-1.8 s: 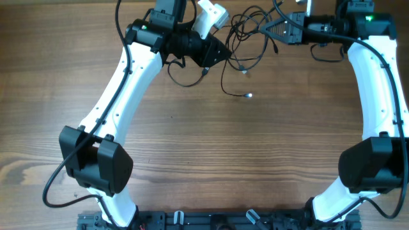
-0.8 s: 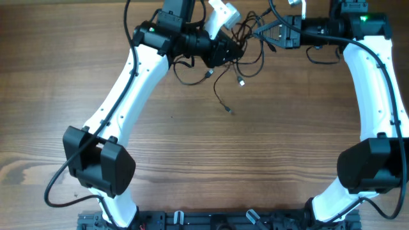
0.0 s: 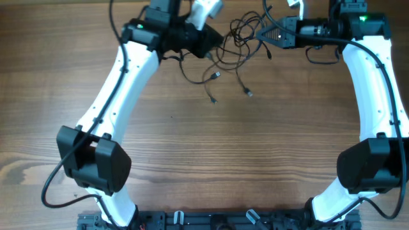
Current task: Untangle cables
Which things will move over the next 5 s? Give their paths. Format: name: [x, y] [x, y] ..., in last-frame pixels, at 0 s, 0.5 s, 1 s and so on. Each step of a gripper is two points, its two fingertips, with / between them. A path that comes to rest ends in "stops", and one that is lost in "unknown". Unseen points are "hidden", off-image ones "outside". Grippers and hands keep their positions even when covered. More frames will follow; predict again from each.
tangled black cables: [234, 51] [239, 51] [244, 51] [240, 51] [237, 49] [236, 49] [236, 49] [237, 49] [235, 48] [235, 45] [251, 48]
robot's left gripper: [220, 38]/[220, 38] [188, 18]/[188, 18] [153, 14]/[157, 16] [181, 22]/[193, 28] [208, 35]/[216, 40] [224, 42]/[231, 46] [219, 39]/[226, 43] [228, 45]/[232, 47] [225, 44]/[225, 44] [199, 35]/[199, 35] [157, 31]/[157, 31]
robot's right gripper: [258, 35]/[258, 35] [271, 35]/[272, 35] [283, 35]/[283, 35] [268, 35]/[269, 35] [256, 36]/[257, 36] [255, 37]/[255, 37] [254, 37]/[255, 37] [254, 37]/[254, 37] [255, 37]/[255, 38] [267, 42]/[268, 42] [300, 46]/[300, 46]

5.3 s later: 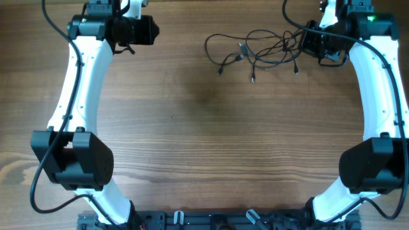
tangled black cables: [261, 50] [254, 50] [247, 50] [247, 50] [247, 52] [246, 51] [241, 44] [237, 41] [245, 46] [254, 50] [248, 59]
robot's left gripper: [154, 31]/[160, 31] [182, 35]/[196, 38] [201, 43]/[213, 47] [210, 49]/[222, 53] [221, 47]/[228, 50] [222, 53]/[222, 53] [207, 45]/[207, 45] [175, 31]/[175, 31] [127, 23]/[127, 23] [134, 23]/[135, 23] [136, 22]/[136, 22]
robot's right gripper: [300, 46]/[301, 46] [279, 44]/[280, 44] [266, 42]/[267, 42] [267, 38]/[267, 38] [263, 40]/[263, 40] [263, 40]/[263, 40] [287, 43]/[288, 44] [287, 44]/[288, 44] [333, 51]/[334, 51] [291, 50]/[291, 50] [250, 57]/[251, 57]

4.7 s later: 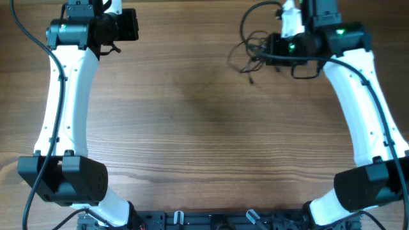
tangled black cables: [258, 52] [239, 64] [220, 75] [235, 90] [249, 104] [254, 109] [253, 109] [251, 109] [244, 109] [243, 106] [238, 92]
robot's left gripper: [135, 23]/[136, 23] [139, 21]/[139, 21] [156, 22]/[157, 22] [197, 38]/[198, 39] [200, 41]/[202, 41] [213, 46]/[214, 47] [195, 40]/[197, 40] [185, 36]/[186, 37] stops
robot's right gripper: [261, 55]/[262, 55] [244, 62]/[245, 62] [233, 73]/[235, 72] [244, 63]/[262, 61] [290, 54]/[312, 60] [290, 80]/[311, 87] [273, 110]/[292, 117] [261, 118]/[280, 126] [246, 118]/[265, 126] [247, 120]/[253, 123] [238, 103]/[238, 104]

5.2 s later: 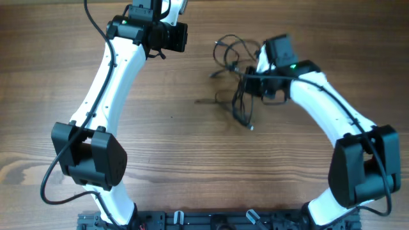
tangled black cables: [235, 83] [242, 68] [232, 64] [228, 63] [226, 60] [225, 58] [225, 53] [227, 39] [233, 38] [244, 45] [258, 55]
robot's left gripper: [184, 37]/[186, 37] [192, 41]/[194, 42] [206, 47]/[208, 48] [207, 48]/[209, 49] [210, 47]/[216, 54] [210, 47]/[217, 54] [209, 48]/[209, 48] [158, 35]/[158, 35] [150, 33]/[150, 33] [117, 26]/[117, 26] [103, 27]/[103, 27]
robot's right gripper: [242, 83]/[242, 84] [254, 58]/[255, 58] [239, 49]/[239, 49] [236, 50]/[236, 50] [235, 45]/[235, 45] [234, 42]/[235, 42] [234, 37]/[234, 37] [262, 27]/[262, 27] [277, 36]/[277, 36] [296, 39]/[296, 39] [307, 52]/[307, 53]

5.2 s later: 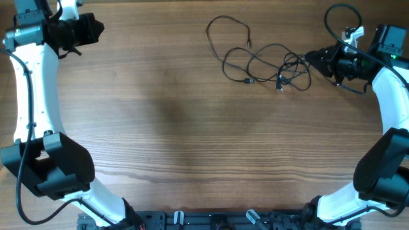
tangled black cables: [263, 60] [246, 56] [239, 54] [232, 51] [228, 49] [229, 48] [228, 48] [223, 48] [220, 50] [225, 59] [233, 68]
robot's left gripper: [104, 27]/[104, 27] [130, 25]/[137, 25] [177, 31]/[183, 33] [206, 43]/[210, 46] [214, 47]/[217, 49] [215, 48]/[218, 50] [226, 54]/[226, 54] [218, 50]/[218, 50] [189, 38]/[189, 38] [185, 37]/[186, 37] [177, 34]/[177, 34]
robot's right gripper: [306, 57]/[306, 58] [261, 51]/[261, 51] [246, 32]/[246, 32] [234, 31]/[234, 32] [234, 30]/[234, 30] [234, 25]/[235, 25] [235, 23]/[235, 23] [238, 25]/[238, 25] [247, 48]/[247, 49] [260, 63]/[260, 64] [281, 81]/[281, 81]

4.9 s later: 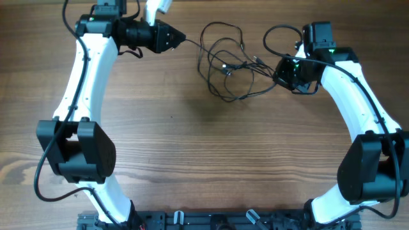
tangled black cables: [231, 66] [240, 73] [245, 79] [244, 82] [244, 82] [244, 82] [244, 82] [241, 80] [238, 73] [237, 62] [237, 52]
robot's left gripper: [183, 37]/[183, 37] [135, 15]/[135, 15] [132, 13]/[134, 14] [132, 13]/[134, 14] [132, 13]/[134, 14] [129, 14]/[130, 14] [151, 25]/[153, 25] [168, 31]/[170, 32] [176, 43]/[179, 44] [183, 44]/[186, 45] [198, 53]/[201, 55]
robot's right gripper: [277, 80]/[277, 80] [288, 80]/[293, 83] [277, 70]/[302, 87] [259, 85]/[283, 98] [249, 98]/[272, 110] [248, 98]/[269, 110] [244, 97]/[262, 108] [249, 101]/[249, 101] [227, 70]/[227, 70] [233, 44]/[233, 44] [231, 35]/[231, 35]

